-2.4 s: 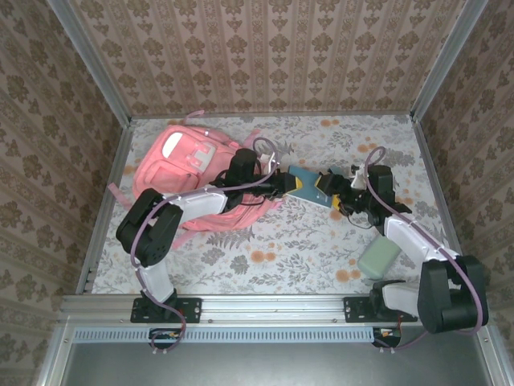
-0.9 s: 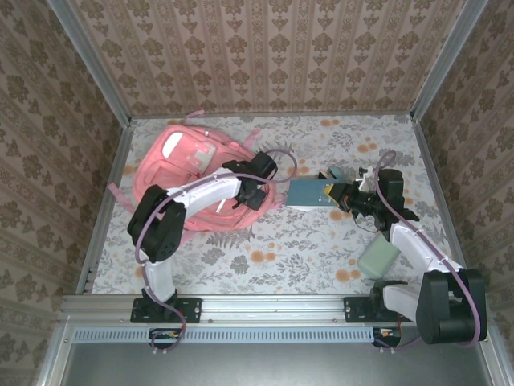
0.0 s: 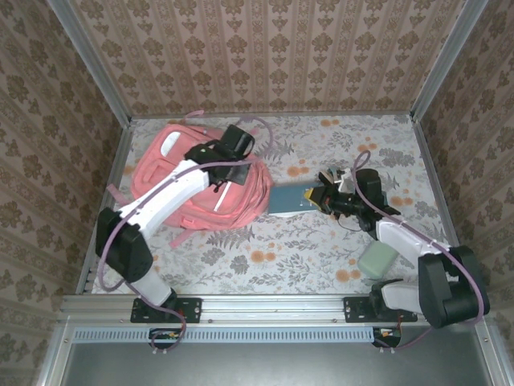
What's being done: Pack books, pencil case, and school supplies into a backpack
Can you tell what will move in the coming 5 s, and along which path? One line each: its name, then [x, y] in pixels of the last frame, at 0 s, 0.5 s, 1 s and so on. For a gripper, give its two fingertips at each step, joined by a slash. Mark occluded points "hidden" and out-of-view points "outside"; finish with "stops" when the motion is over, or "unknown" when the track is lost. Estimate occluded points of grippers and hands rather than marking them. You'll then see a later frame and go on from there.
teal book: [293, 199] [290, 195] [293, 193] [290, 194] [278, 196] hidden hidden hidden hidden hidden hidden
robot's left gripper: [237, 166]/[237, 166] [236, 179]/[248, 183] [237, 190]/[247, 195] [237, 183]/[237, 183] [224, 161]/[224, 161] [229, 161]/[230, 161] [228, 158]/[228, 158] [228, 161]/[229, 161] [233, 167]/[233, 167] stops
robot's right gripper: [306, 194]/[307, 196] [303, 190]/[304, 191] [306, 188]/[307, 190] [305, 189]/[306, 190] [283, 187]/[284, 188] [237, 170]/[238, 171] [207, 156]/[214, 165] [232, 165]/[243, 175] [292, 174]/[306, 182] [320, 182]/[331, 184] [325, 174]/[335, 174]

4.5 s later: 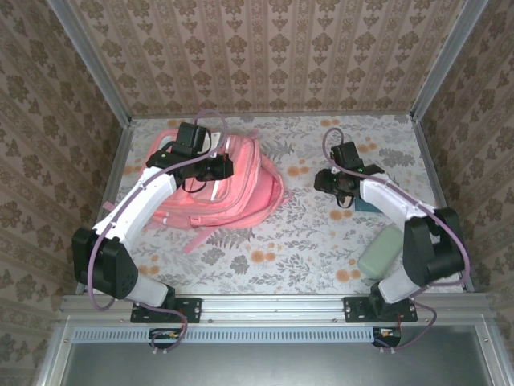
pink backpack: [208, 179] [208, 179] [208, 179] [208, 179] [208, 179] [211, 178] [215, 177] [215, 177] [222, 180] stops
light blue and black stapler: hidden [338, 187] [338, 187] [334, 189] [319, 189] [304, 187] hidden hidden hidden hidden hidden
robot's left gripper: [234, 167]/[234, 167] [234, 167]/[234, 167] [234, 167]/[234, 167] [234, 168]/[234, 168] [232, 165]/[233, 165] [233, 156]/[233, 156] [235, 157]/[236, 156] [235, 157]/[235, 157] [238, 159]/[238, 159] stops
robot's right gripper: [320, 182]/[331, 184] [325, 174]/[335, 174] [323, 177]/[333, 177] [324, 178]/[327, 178] [316, 180]/[319, 179] [276, 173]/[279, 174] [247, 166]/[249, 167] [238, 162]/[248, 167] [278, 166]/[290, 171] [345, 194]/[370, 209] [373, 227]/[396, 248]

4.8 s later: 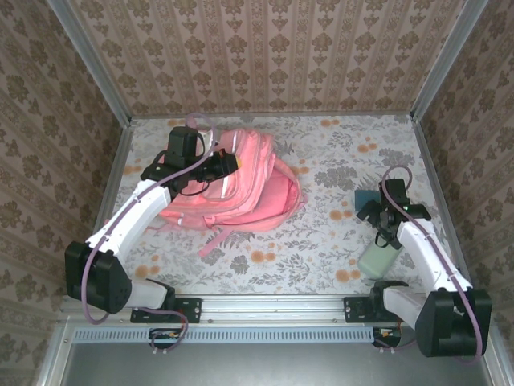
pale green pencil case: [381, 253] [378, 251] [375, 248] [372, 247] [371, 247] [367, 245] [328, 220] [290, 196] [273, 190] [272, 195] [272, 196]
robot's right gripper: [368, 216]/[392, 235] [369, 227]/[392, 248] [354, 218]/[376, 234] [360, 225]/[386, 242] [362, 234]/[386, 254] [354, 238]/[376, 254] [337, 219]/[355, 228] [278, 188]/[294, 194] [258, 184]/[274, 188] [259, 201]/[275, 204] [258, 194]/[284, 199]

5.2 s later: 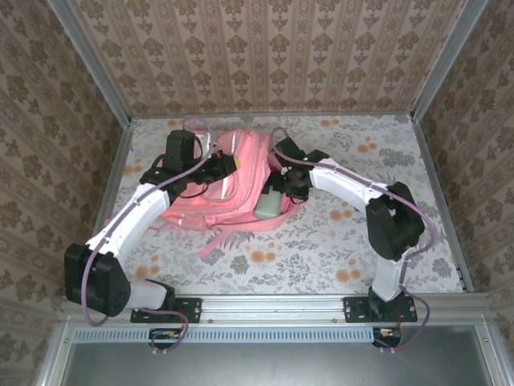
pink backpack: [225, 181] [226, 182] [229, 182] [239, 185] [239, 185] [239, 185] [239, 185] [238, 185] [238, 185] [236, 184] [233, 181]
pale green pencil case: [271, 195] [272, 195] [279, 198] [288, 200] [288, 200] [288, 200] [288, 200] [288, 200] [287, 201] [284, 201] [280, 200]
small teal wallet: [371, 201] [371, 201] [371, 201] [364, 202] [341, 211] [340, 210] [336, 204] [336, 202] [339, 198] [321, 201] [289, 207]
robot's left gripper: [239, 162]/[239, 162] [244, 166]/[244, 166] [264, 175]/[264, 175] [273, 176]/[273, 176] [273, 178]/[274, 178] [272, 177]/[272, 177] [270, 176]/[271, 176] [270, 177]/[270, 177] [268, 177]/[268, 177] [262, 162]/[262, 162] [254, 156]/[254, 156]
robot's right gripper: [265, 189]/[292, 193] [300, 185]/[328, 192] [350, 180]/[374, 194] [348, 182]/[371, 197] [331, 192]/[355, 206] [330, 208]/[353, 225] [325, 191]/[348, 205] [321, 198]/[347, 207] [328, 201]/[348, 206] [310, 194]/[328, 199] [266, 205]/[283, 202]

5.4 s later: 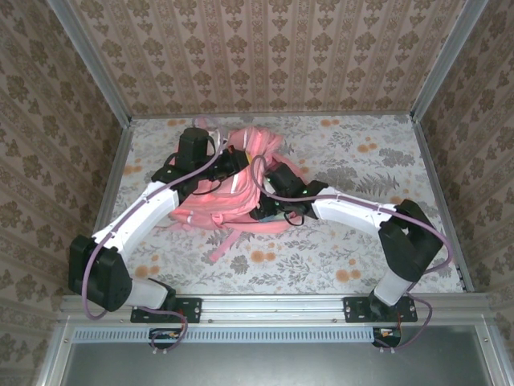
small teal wallet: [263, 212] [254, 213] [246, 214] [241, 215] hidden hidden hidden hidden hidden hidden hidden
robot's left gripper: [252, 157]/[252, 157] [251, 158]/[251, 158] [251, 160]/[252, 160] [249, 159]/[249, 159] [246, 171]/[253, 168] [203, 193]/[216, 186] [190, 230]/[200, 219] [194, 218]/[194, 218] [213, 213]/[213, 213] [225, 210]/[225, 210] [225, 209]/[225, 209]
robot's right gripper: [250, 208]/[267, 200] [254, 210]/[276, 199] [264, 209]/[268, 208] [248, 207]/[253, 206] [278, 201]/[290, 200] [274, 205]/[288, 203] [263, 222]/[276, 219] [258, 224]/[271, 222] [271, 195]/[284, 194] [261, 225]/[273, 220] [247, 236]/[258, 231]

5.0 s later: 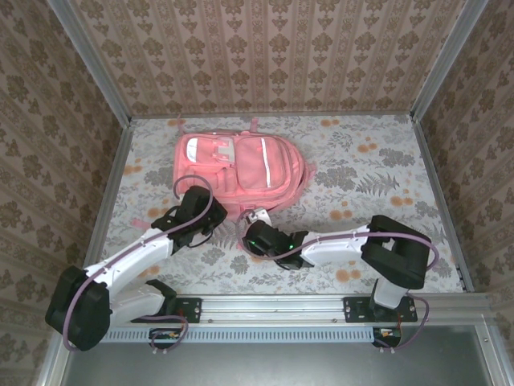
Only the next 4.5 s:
pink backpack: [239, 172] [239, 172] [238, 171] [226, 174] [217, 178] [218, 175] [217, 176] [217, 176] [212, 176] [208, 178]
robot's left gripper: [225, 209]/[225, 209] [225, 208]/[225, 208] [223, 206]/[223, 206] [195, 206]/[196, 206] [172, 208]/[172, 208] [175, 199]/[184, 187] [216, 236]/[226, 222] [226, 223]/[226, 223] [209, 222]/[209, 222] [182, 219]/[182, 219]
robot's right gripper: [247, 236]/[258, 231] [240, 224]/[249, 221] [249, 220]/[250, 219] [267, 222]/[268, 222] [271, 226]/[272, 225] [253, 233]/[254, 232] [251, 234]/[252, 234] [253, 235]/[253, 234] [273, 214]/[273, 213] [277, 204]/[277, 204]

